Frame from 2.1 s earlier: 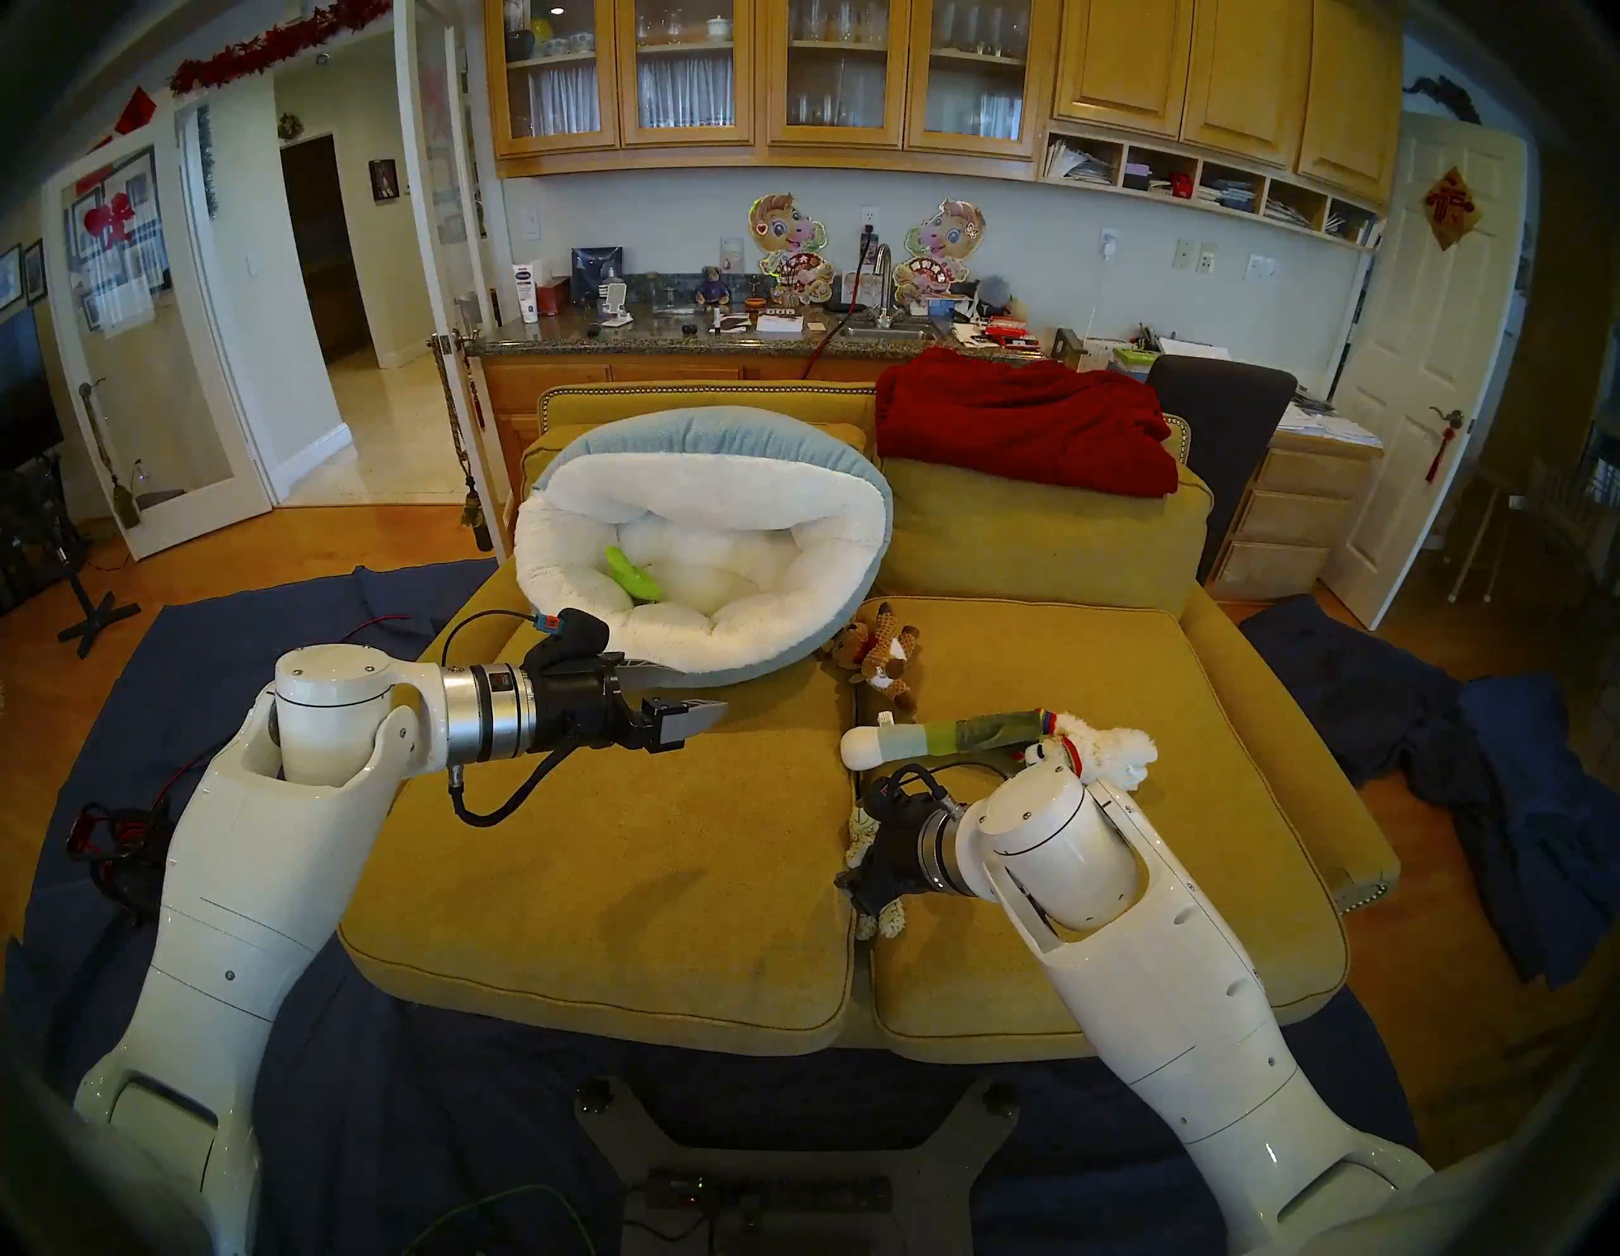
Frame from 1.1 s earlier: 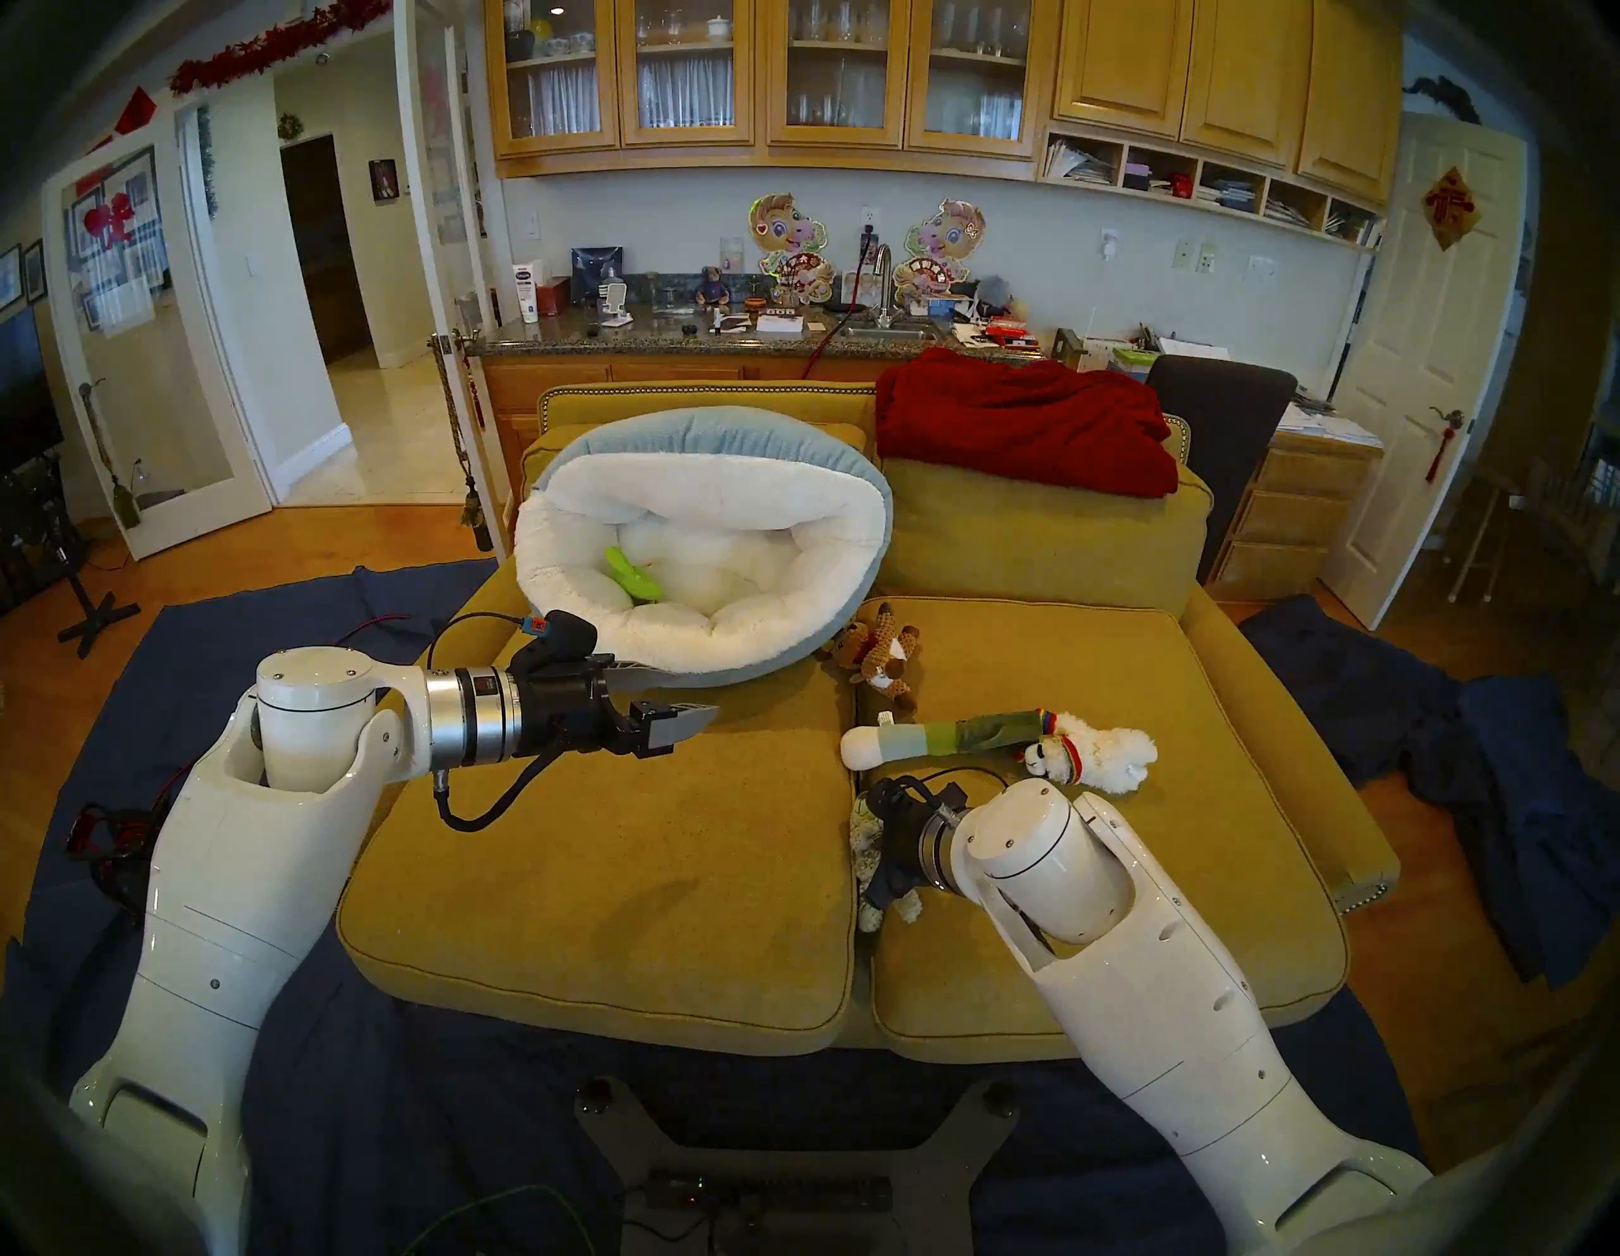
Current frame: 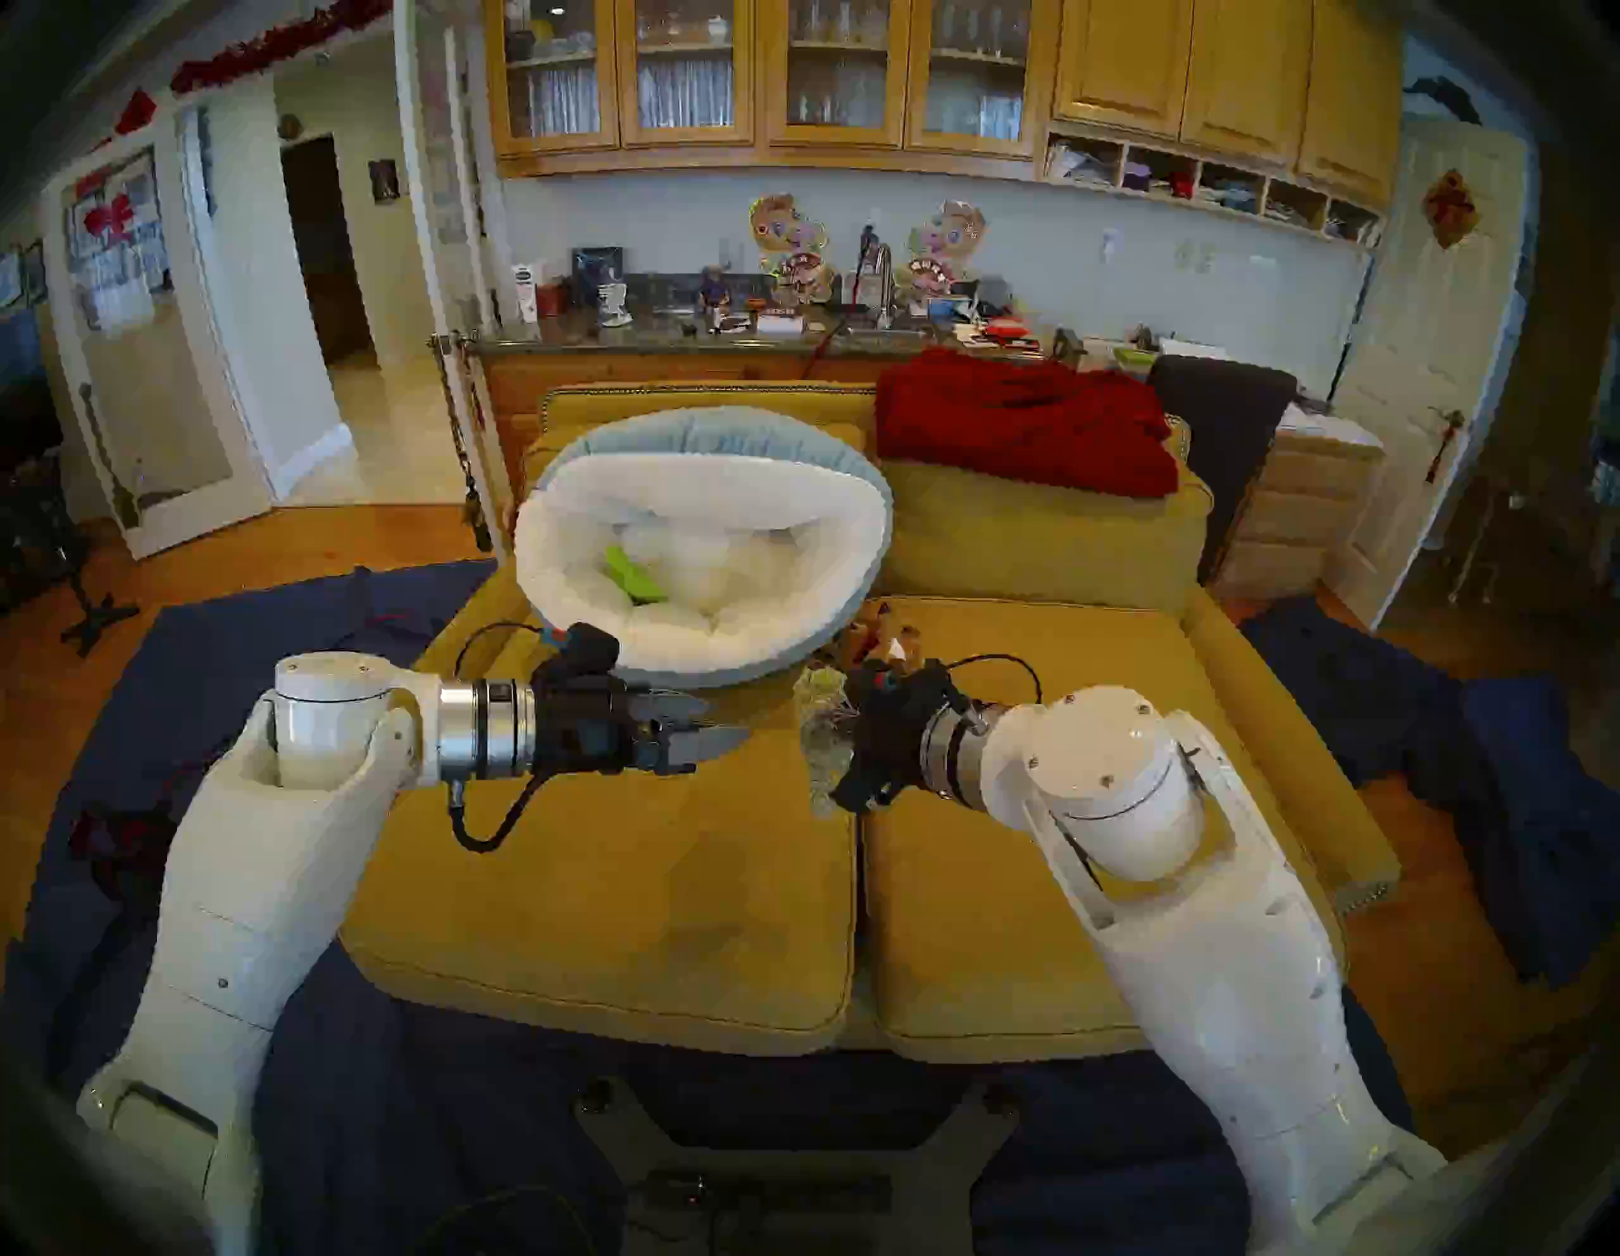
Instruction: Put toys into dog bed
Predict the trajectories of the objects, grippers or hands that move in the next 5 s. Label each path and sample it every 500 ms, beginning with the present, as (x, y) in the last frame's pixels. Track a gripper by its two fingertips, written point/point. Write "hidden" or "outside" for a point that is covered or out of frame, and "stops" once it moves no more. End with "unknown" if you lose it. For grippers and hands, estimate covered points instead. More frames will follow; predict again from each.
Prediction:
grey-green plush toy: (828, 739) (818, 734) (808, 729) (800, 729) (791, 729) (791, 726) (792, 724) (794, 724) (790, 722) (790, 716) (782, 708)
robot's left gripper: (670, 704)/(701, 731) (680, 706)/(711, 722) (693, 695)/(723, 699) (708, 677)/(737, 671) (732, 655)/(756, 645) (736, 681)/(761, 672) (727, 688)/(752, 679) (731, 690)/(755, 681) (748, 678)/(760, 671) (759, 668)/(763, 664) (755, 663)/(757, 663)
robot's right gripper: (852, 721)/(850, 723) (850, 720)/(848, 722) (840, 714)/(839, 716) (832, 713)/(830, 715) (820, 711)/(819, 713) (825, 704)/(823, 705) (825, 702)/(824, 704) (826, 704)/(825, 706) (820, 707)/(818, 709) (821, 703)/(820, 705) (825, 691)/(800, 720)

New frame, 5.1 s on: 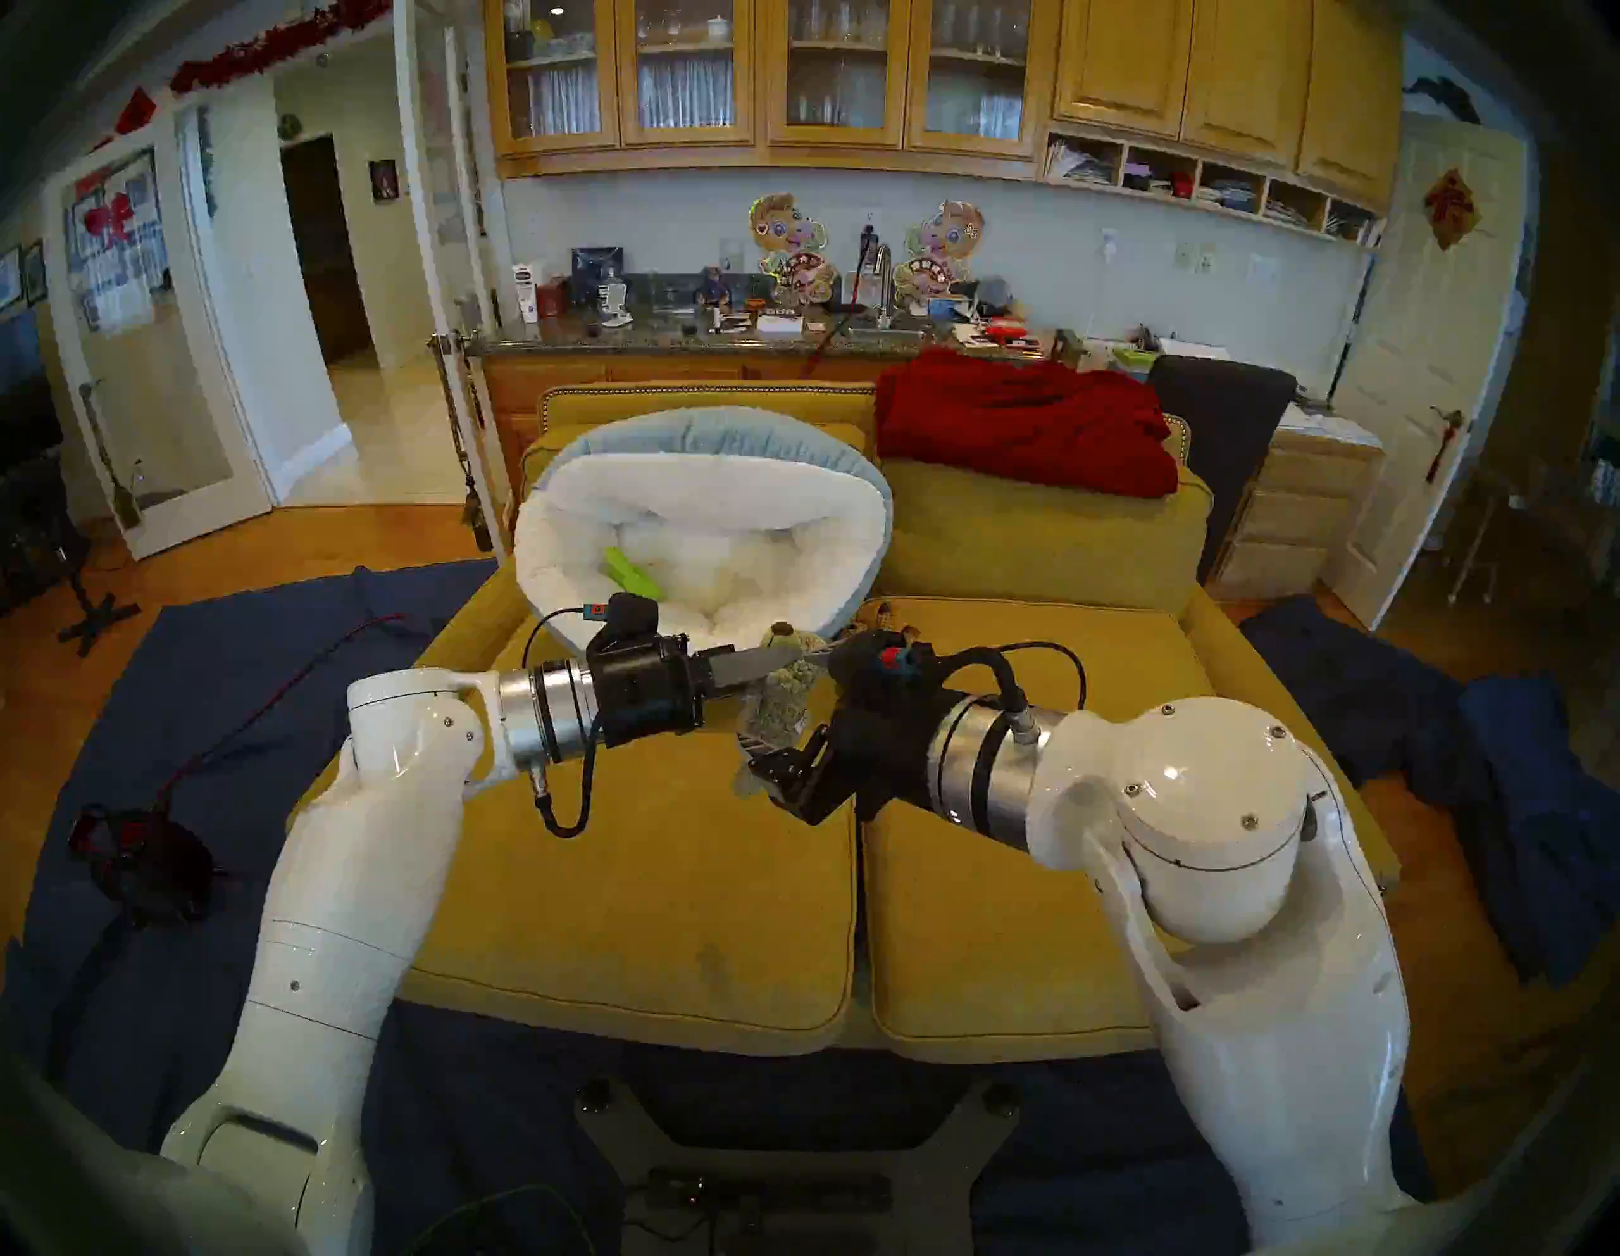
grey-green plush toy: (780, 706) (723, 672) (666, 638) (624, 608) (637, 598) (639, 595) (638, 592) (654, 578) (669, 573) (682, 574) (689, 574)
robot's left gripper: (751, 663)/(753, 662) (699, 660)/(700, 660) (643, 612)/(645, 613) (606, 566)/(609, 566) (634, 556)/(636, 556) (631, 554)/(634, 554) (628, 559)/(631, 559) (643, 533)/(646, 532) (659, 530)/(662, 529) (675, 532)/(677, 531) (677, 525)/(680, 524)
robot's right gripper: (838, 674)/(780, 740) (866, 708)/(804, 778) (902, 747)/(841, 801) stops

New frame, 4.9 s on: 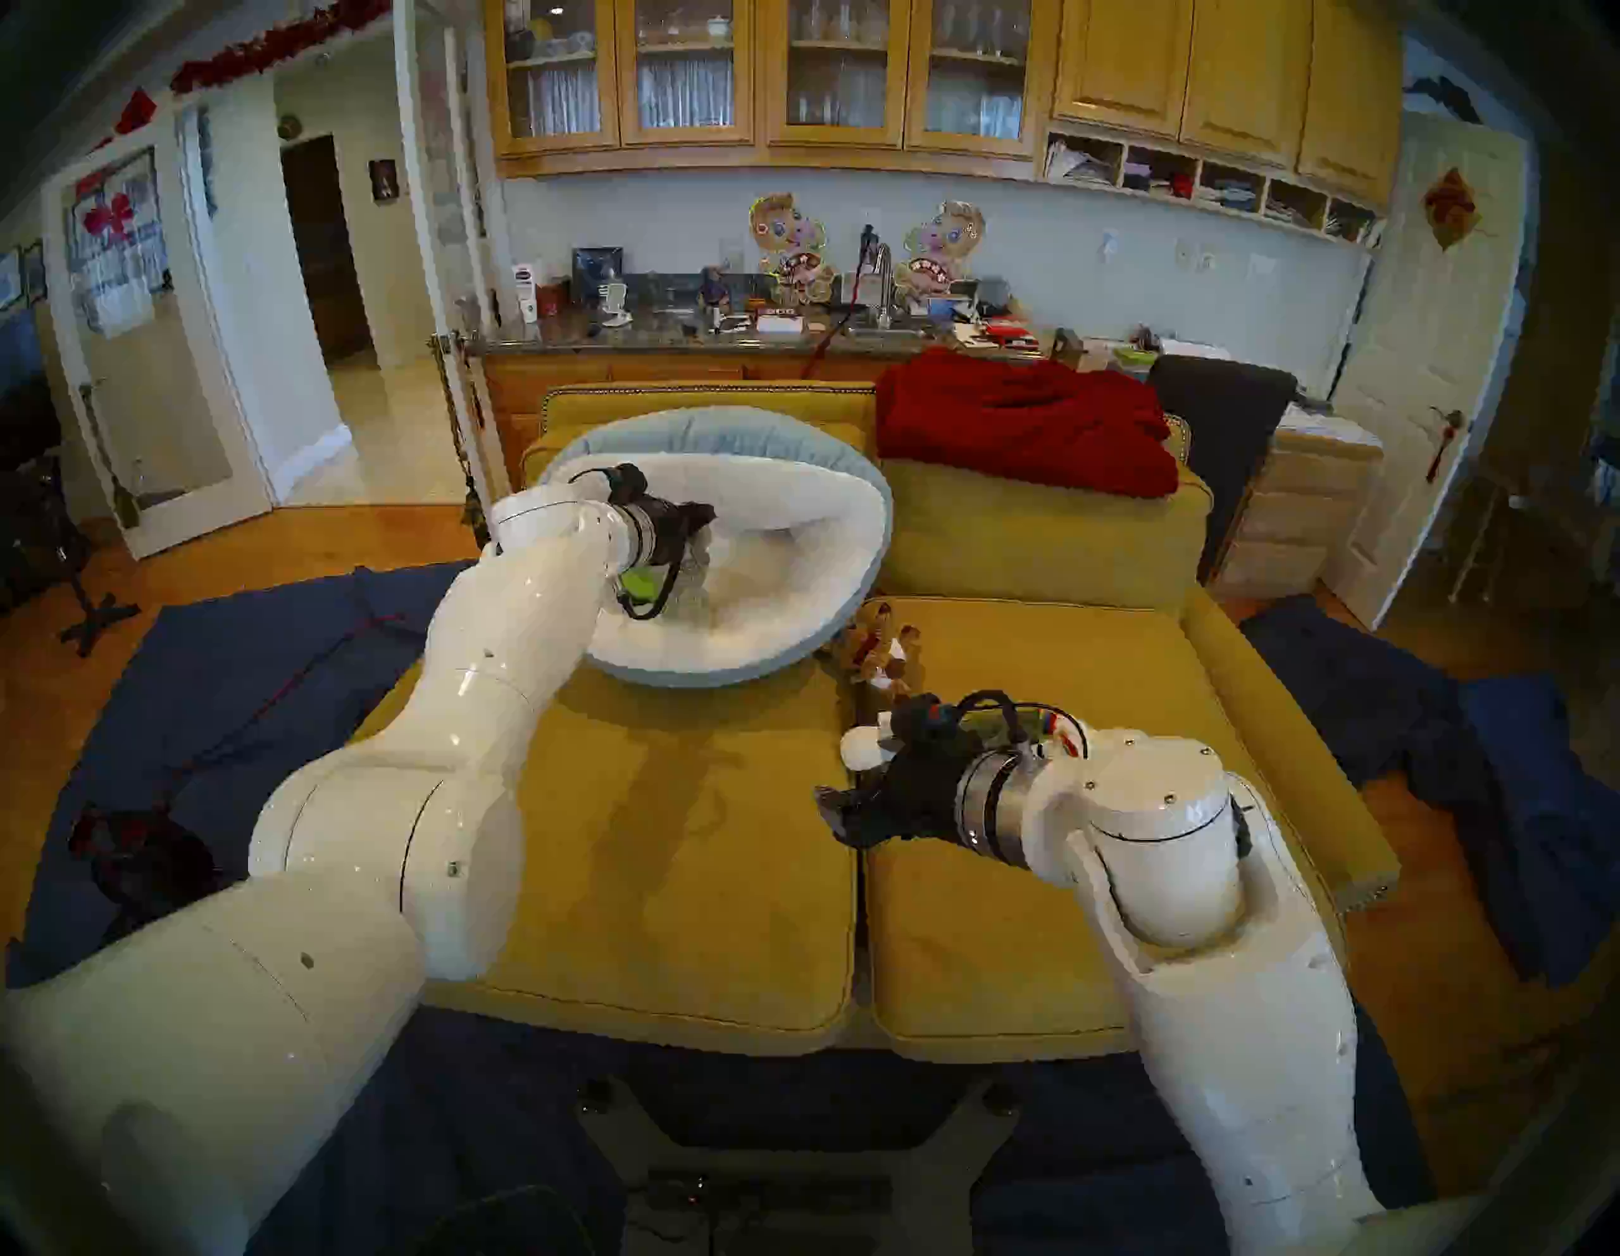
robot's left gripper: (677, 524)/(680, 523) (655, 536)/(704, 517) (712, 525)/(763, 507) (774, 543)/(825, 538) (740, 553)/(784, 558) (721, 642)/(758, 662) (690, 667)/(714, 704) (672, 674)/(694, 720) stops
robot's right gripper: (904, 751)/(842, 795) (904, 749)/(842, 793) (902, 738)/(839, 783) (900, 736)/(839, 783) (900, 737)/(839, 787) (898, 737)/(838, 787) (898, 736)/(837, 785) (924, 725)/(862, 773) (1026, 696)/(966, 735) (1048, 691)/(991, 728) (1109, 694)/(1051, 727)

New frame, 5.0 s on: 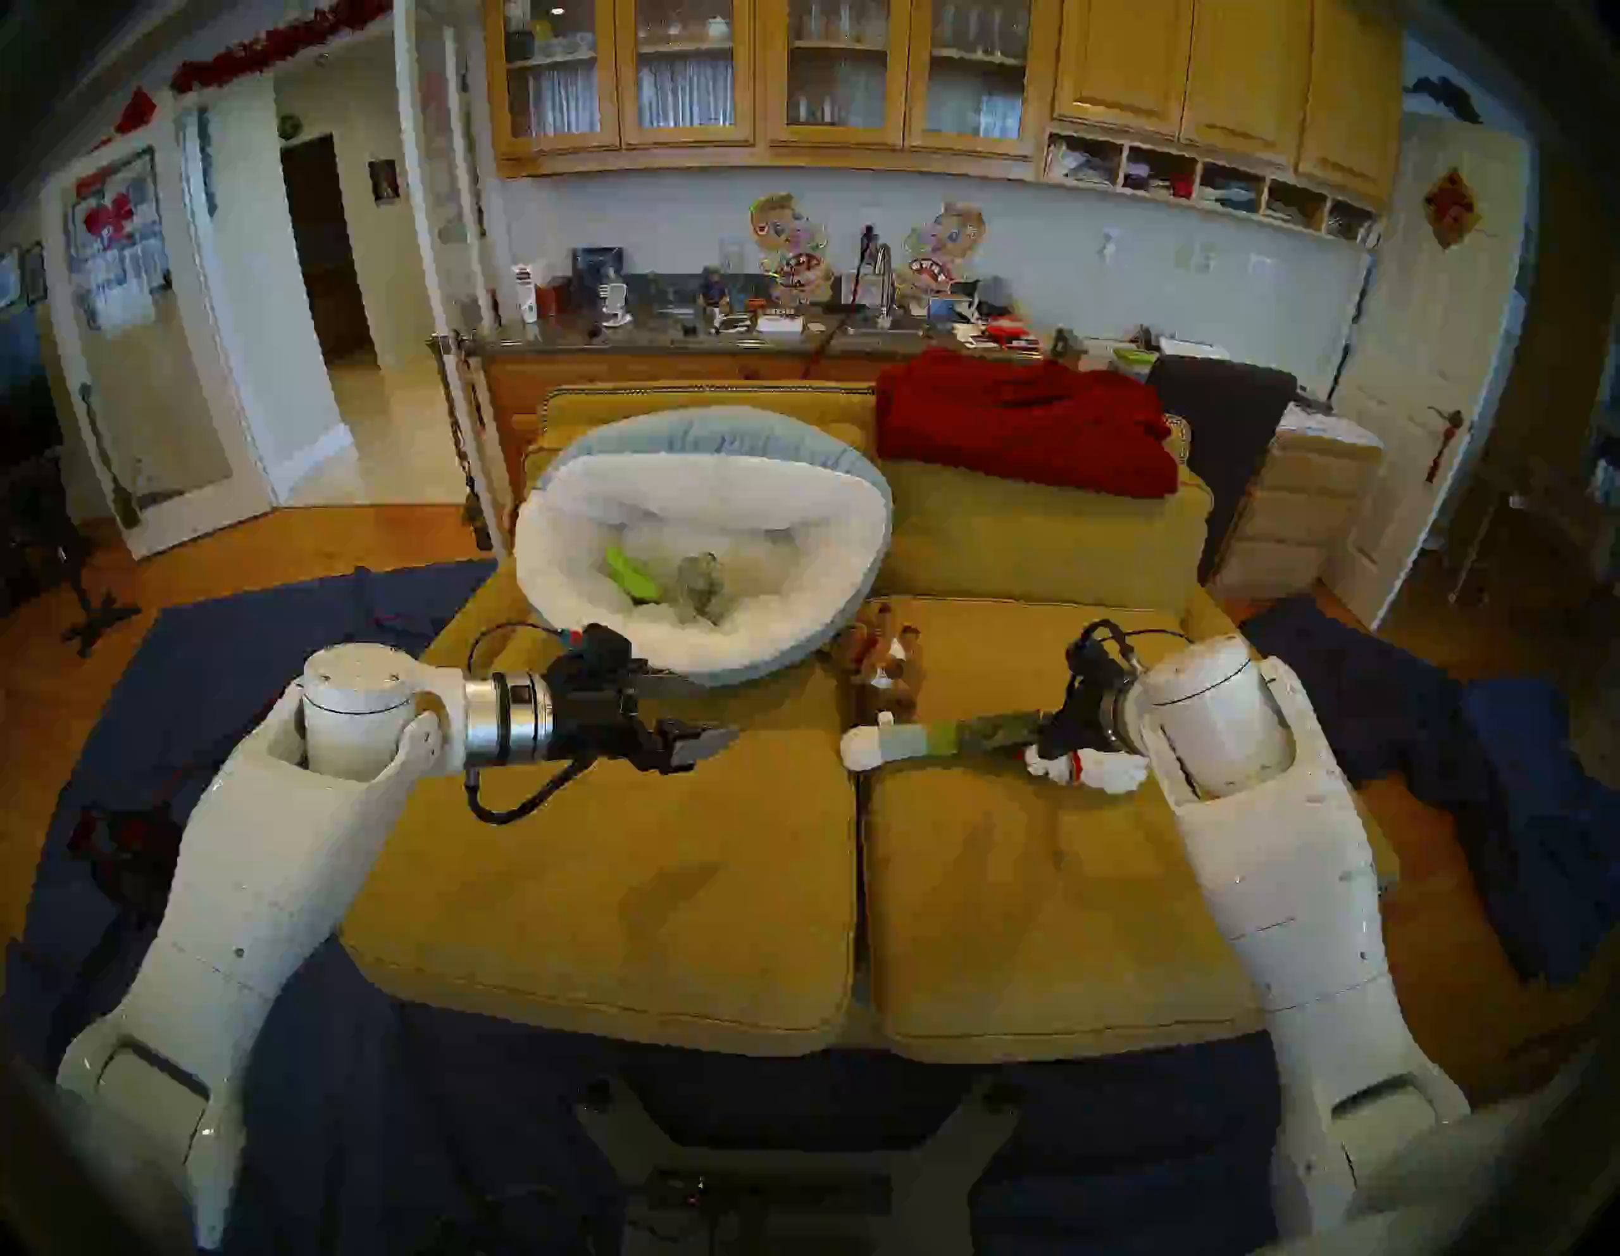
white plush toy with striped hat: (1093, 755) (1093, 755) (1091, 759) (1088, 726) (1085, 683) (1006, 628) (903, 604) (866, 625) (858, 666) (846, 710) (839, 727)
robot's left gripper: (667, 685)/(700, 727) (668, 685)/(701, 728) (668, 685)/(701, 728) (668, 685)/(701, 727) (668, 686)/(701, 728) (669, 688)/(701, 730) (669, 689)/(701, 732) (676, 686)/(709, 727) (706, 681)/(735, 718) (704, 693)/(730, 742) (712, 702)/(734, 760)
robot's right gripper: (1109, 694)/(1051, 727) (1124, 726)/(1065, 756) (1117, 758)/(1058, 785) (1079, 780)/(1077, 780) (1101, 719)/(1100, 720) (1051, 633)/(1049, 634) (927, 605)/(926, 607) (905, 633)/(903, 635) (914, 680)/(912, 682) (907, 718)/(906, 720) (905, 739)/(903, 741)

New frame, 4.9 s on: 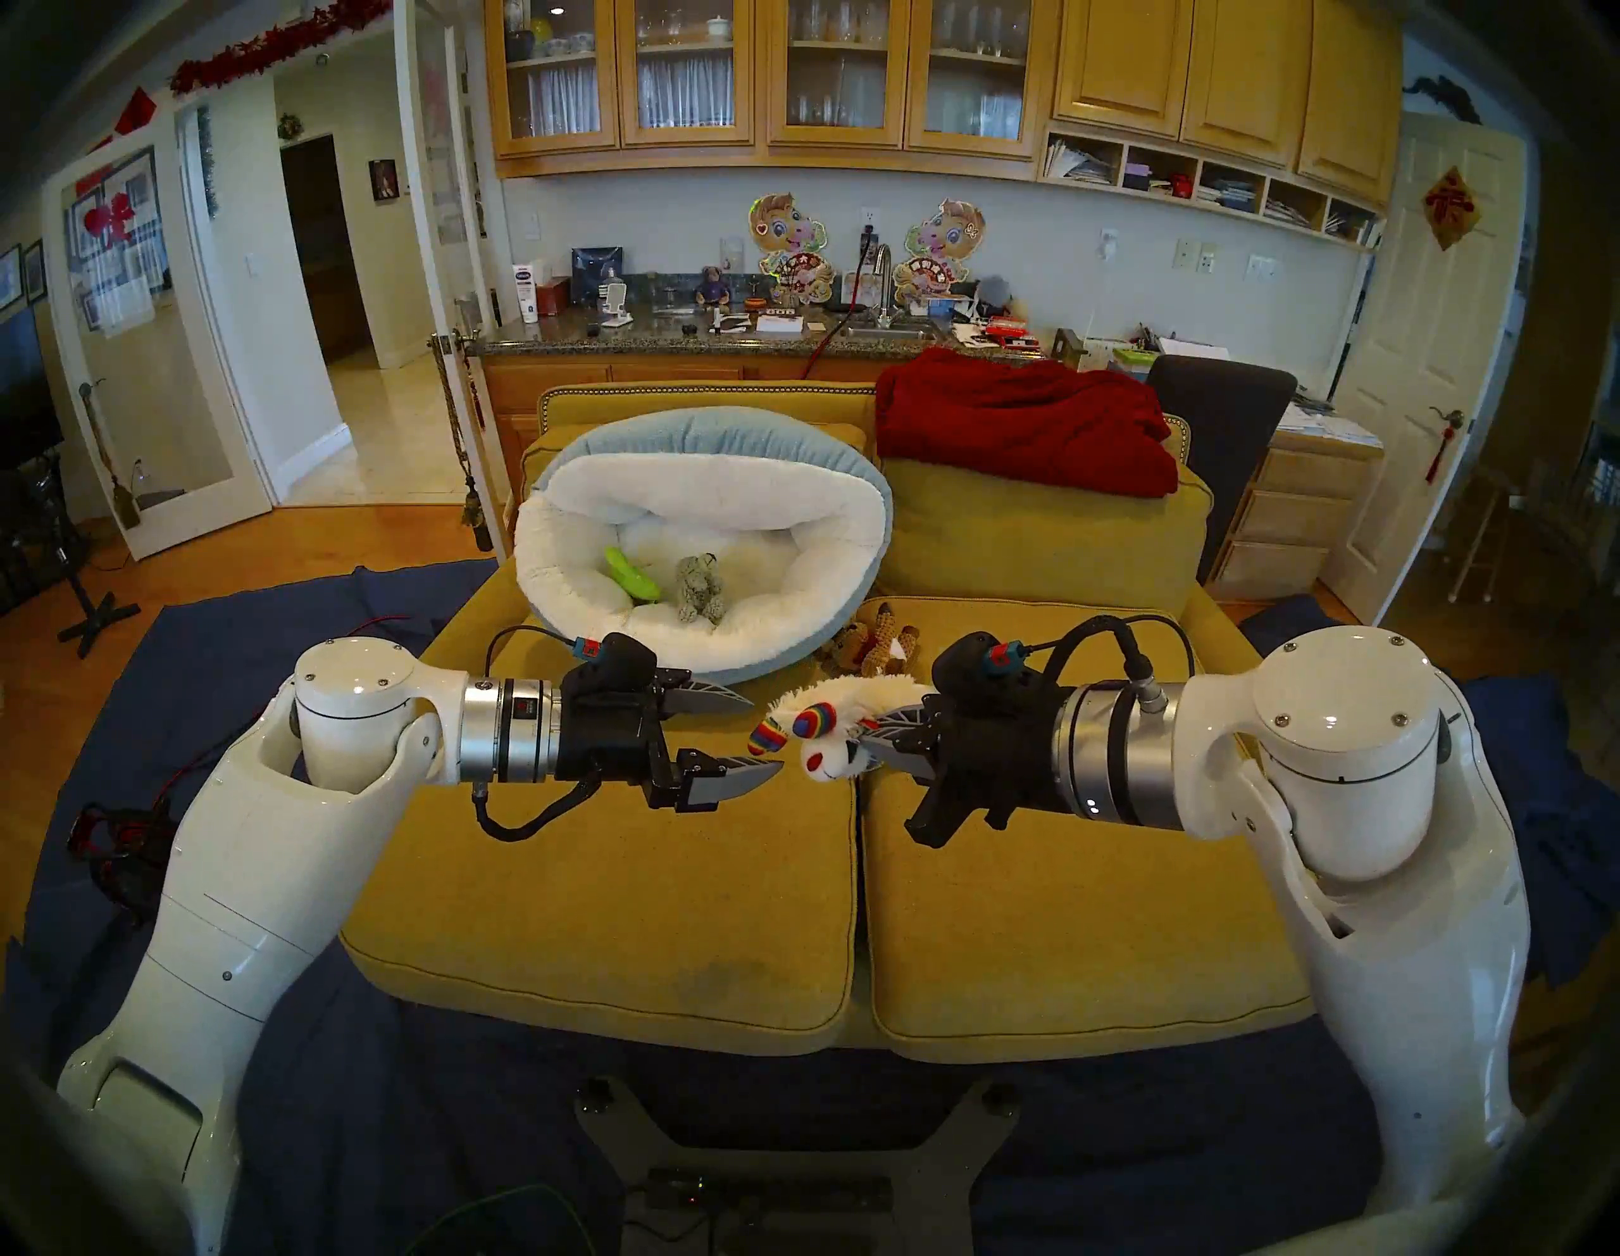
white plush toy with striped hat: (840, 724) (835, 737) (833, 750) (833, 760) (805, 770) (752, 727) (701, 630) (675, 584) (683, 571) (699, 580) (709, 580)
robot's left gripper: (709, 703)/(732, 760) (720, 703)/(742, 761) (728, 720)/(739, 749) (736, 736)/(736, 738) (727, 731)/(728, 733) (690, 707)/(691, 708) (647, 621)/(648, 622) (615, 570)/(617, 571) (629, 554)/(630, 554) (651, 573)/(653, 573) (662, 573)/(664, 572)
robot's right gripper: (905, 735)/(904, 737) (904, 746)/(903, 749) (899, 760)/(897, 762) (897, 776)/(896, 778) (914, 748)/(877, 840) stops

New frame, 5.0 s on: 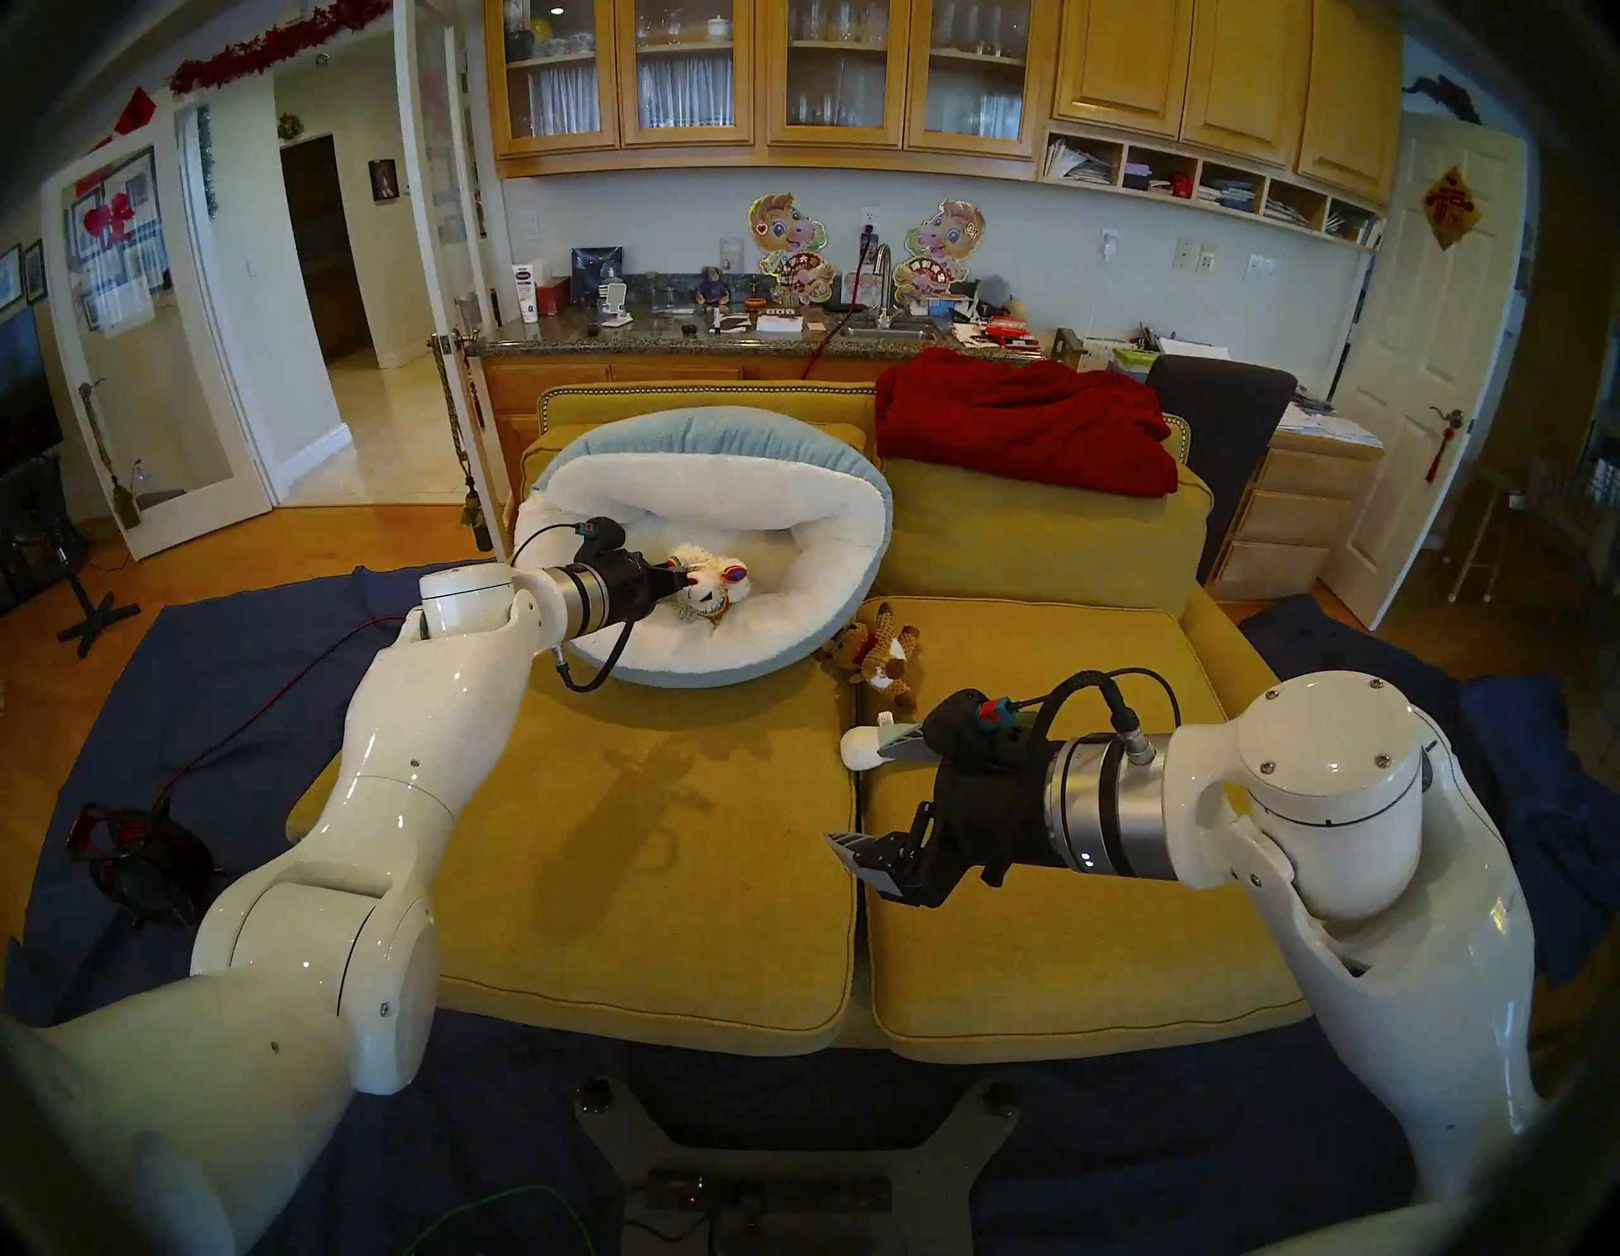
robot's left gripper: (662, 573)/(664, 572) (664, 588)/(682, 585) (641, 565)/(689, 553) (632, 519)/(678, 510) (680, 549)/(719, 551) (691, 595)/(720, 608) (686, 666)/(703, 697) (630, 664)/(658, 704) stops
robot's right gripper: (920, 756)/(872, 838) (919, 756)/(871, 838) (919, 755)/(870, 837) (916, 755)/(868, 836) (914, 756)/(865, 837) (913, 756)/(865, 838) (912, 756)/(864, 837) (912, 755)/(864, 837) (913, 755)/(866, 838) (943, 699)/(894, 779) (988, 664)/(940, 728)

